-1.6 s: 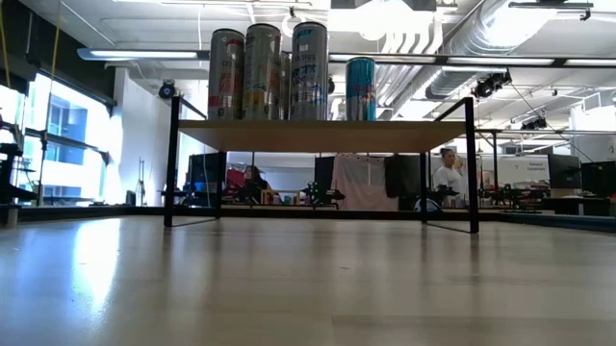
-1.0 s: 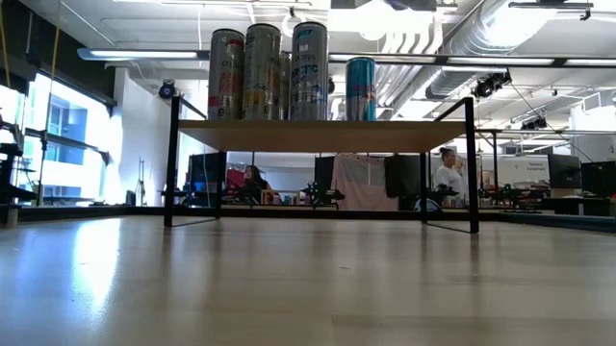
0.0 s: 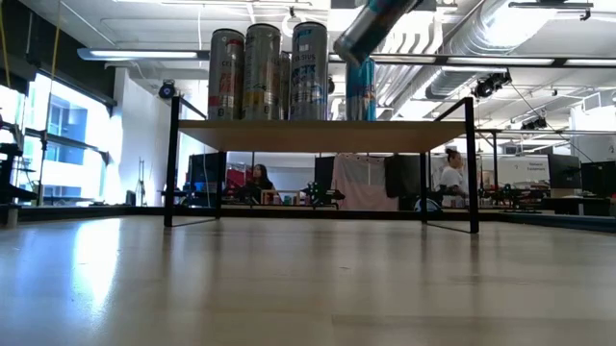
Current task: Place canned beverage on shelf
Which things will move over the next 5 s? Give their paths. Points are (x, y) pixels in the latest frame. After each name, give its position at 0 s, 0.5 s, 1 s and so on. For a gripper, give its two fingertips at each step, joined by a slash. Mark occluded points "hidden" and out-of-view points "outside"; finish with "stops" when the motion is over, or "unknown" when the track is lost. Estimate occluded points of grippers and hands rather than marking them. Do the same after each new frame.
blue and silver beverage can: (373, 20) (381, 34) (388, 48) (396, 50) (401, 37) (414, 57) (419, 68) stops
robot's left gripper: outside outside outside outside outside (377, 29)/(377, 28) (388, 54)/(388, 54) (382, 35)/(382, 35) (384, 19)/(384, 19) outside outside
robot's right gripper: outside/(405, 11) (401, 33)/(416, 50) (402, 33)/(416, 51) (409, 21)/(420, 40) (414, 8)/(425, 30) (427, 38)/(439, 56) (428, 40)/(441, 57) (427, 40)/(441, 58) (427, 41)/(440, 59) (425, 46)/(439, 61) (420, 46)/(436, 61)

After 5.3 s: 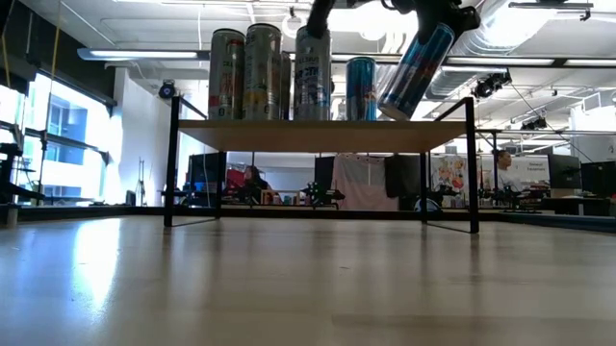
blue and silver beverage can: (416, 71) (425, 35) (394, 7) (370, 0) hidden hidden hidden hidden hidden hidden (379, 6)
robot's left gripper: outside outside outside outside outside outside outside outside outside outside (385, 29)/outside
robot's right gripper: (424, 45)/(439, 61) (438, 13)/(448, 36) outside outside outside outside outside outside outside outside/(441, 2) outside

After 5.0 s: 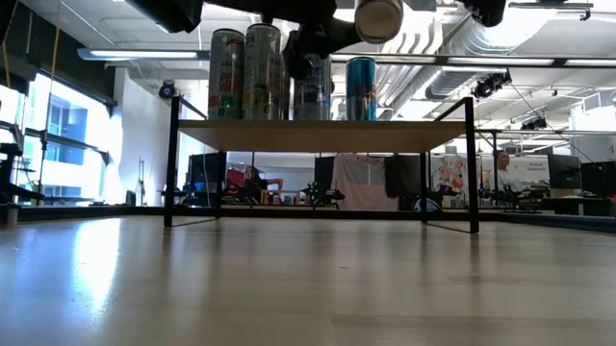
blue and silver beverage can: (379, 6) (370, 19) (369, 27) (374, 24) (378, 25) (388, 32) (383, 41) (373, 49) (370, 52) (368, 55) (365, 57)
robot's left gripper: (385, 29)/outside (371, 43)/(391, 20) (369, 54)/(389, 33) (376, 49)/(396, 26) (381, 48)/(401, 23) (386, 65)/(411, 35) (334, 74)/(359, 50) outside outside outside outside
robot's right gripper: outside outside/(408, 24) outside/(390, 29) (361, 1)/(393, 42) (366, 8)/(385, 32) (370, 13)/(388, 35) (381, 14)/(400, 32) (356, 40)/(376, 52) (355, 40)/(375, 51) (352, 45)/(371, 55) (346, 51)/(365, 62)

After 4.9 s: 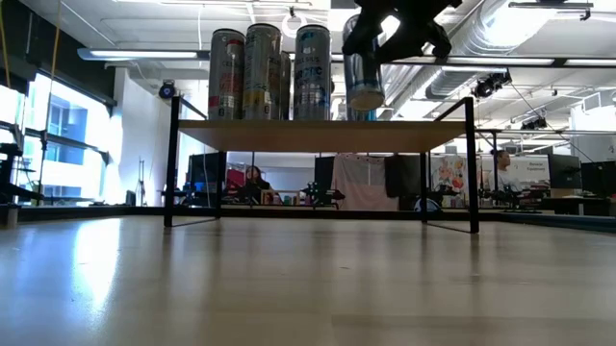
blue and silver beverage can: (363, 62) (372, 41) (382, 26) (396, 31) (408, 38) (416, 41) (423, 32) (430, 23) (421, 31) (401, 50) (381, 69)
robot's right gripper: (347, 51)/(367, 62) (345, 50)/(363, 61) (372, 11)/(389, 24) (386, 22)/(404, 34) (387, 26)/(405, 38) (400, 30)/(417, 40) (444, 36)/(459, 44) (437, 6)/(447, 28) (394, 11)/(405, 30) (371, 41)/(387, 56) (370, 50)/(385, 66)

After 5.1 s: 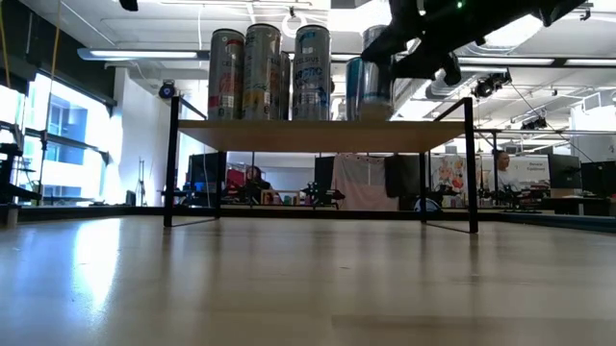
robot's right gripper: (365, 55)/(380, 71) (360, 68)/(376, 78) (357, 64)/(375, 80) (357, 69)/(376, 81) (352, 69)/(371, 82) (352, 67)/(370, 81) (348, 62)/(375, 80) (360, 44)/(385, 67) outside/(389, 34) outside/(411, 14) outside/(409, 19)

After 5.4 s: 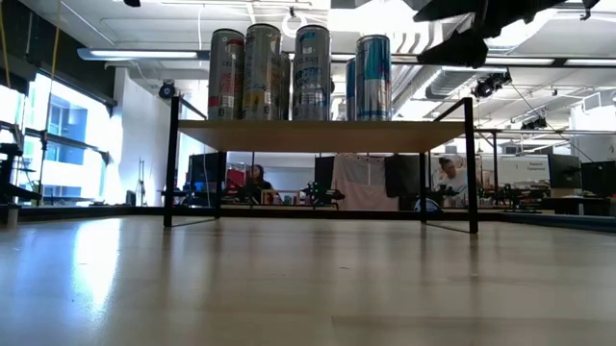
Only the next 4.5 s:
robot's right gripper: (414, 18)/(417, 57) (401, 69)/(402, 70) (389, 72)/(389, 72) (387, 74)/(387, 74) (387, 69)/(387, 69) (387, 68)/(387, 68) (387, 61)/(387, 61) (373, 40)/(373, 40) (367, 67)/(367, 67) (366, 78)/(366, 78)

